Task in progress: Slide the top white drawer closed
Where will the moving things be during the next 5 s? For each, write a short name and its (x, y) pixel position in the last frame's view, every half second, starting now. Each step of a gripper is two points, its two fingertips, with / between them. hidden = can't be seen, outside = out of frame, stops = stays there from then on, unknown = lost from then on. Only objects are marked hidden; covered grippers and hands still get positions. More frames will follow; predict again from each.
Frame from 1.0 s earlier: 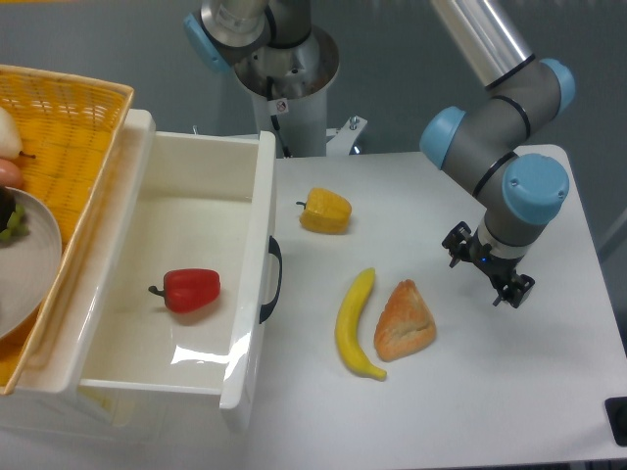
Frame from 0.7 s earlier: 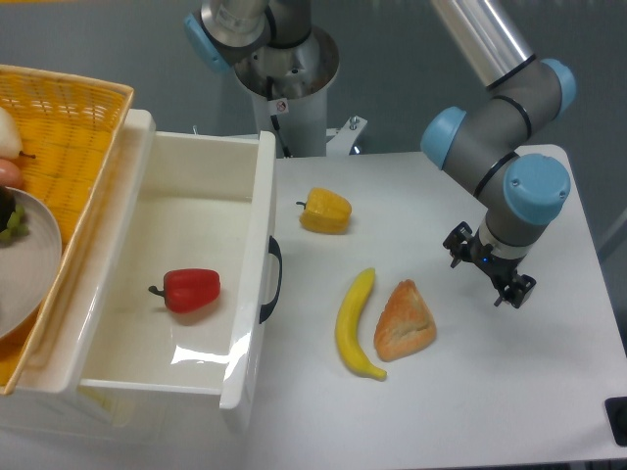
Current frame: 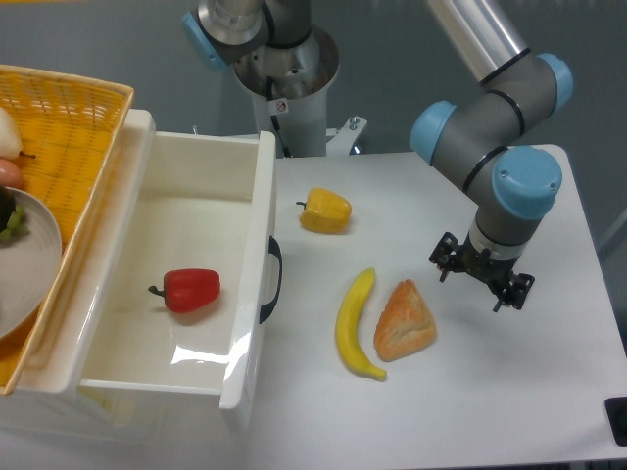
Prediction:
white drawer with black handle: (176, 272) (176, 272) (176, 272) (176, 272) (176, 272) (176, 272) (176, 272) (174, 272) (168, 271) (156, 270) (141, 269)
red bell pepper: (189, 291) (189, 291) (189, 291) (189, 291) (189, 291) (189, 291) (189, 291) (188, 291) (181, 290) (169, 288) (155, 287)
gripper: (495, 305)/(446, 278) (474, 304)/(420, 289) (415, 282)/(375, 275) (363, 284)/(347, 283) (334, 290)/(328, 289) (299, 288)/(296, 287) (291, 284)/(288, 283) (285, 283)/(282, 282) (278, 283)/(274, 282) (267, 280)/(263, 279) (251, 280)/(247, 279)

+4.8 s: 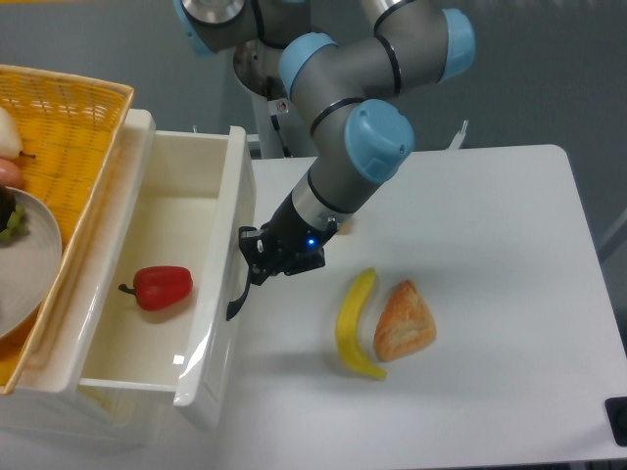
white drawer with black handle: (147, 269) (133, 269) (111, 268) (89, 267) (75, 267) (62, 266) (56, 265) stops
red bell pepper: (161, 288) (147, 287) (125, 285) (103, 283) hidden hidden hidden hidden hidden hidden hidden
gripper: (258, 280)/(254, 279) (244, 279)/(239, 278) (224, 278)/(219, 277) (199, 276)/(193, 275) (183, 274)/(177, 272) (171, 274)/(164, 273) (180, 277)/(165, 273) (283, 283)/(258, 280) (368, 275)/(330, 276) (443, 267)/(399, 266) (499, 260)/(444, 247)

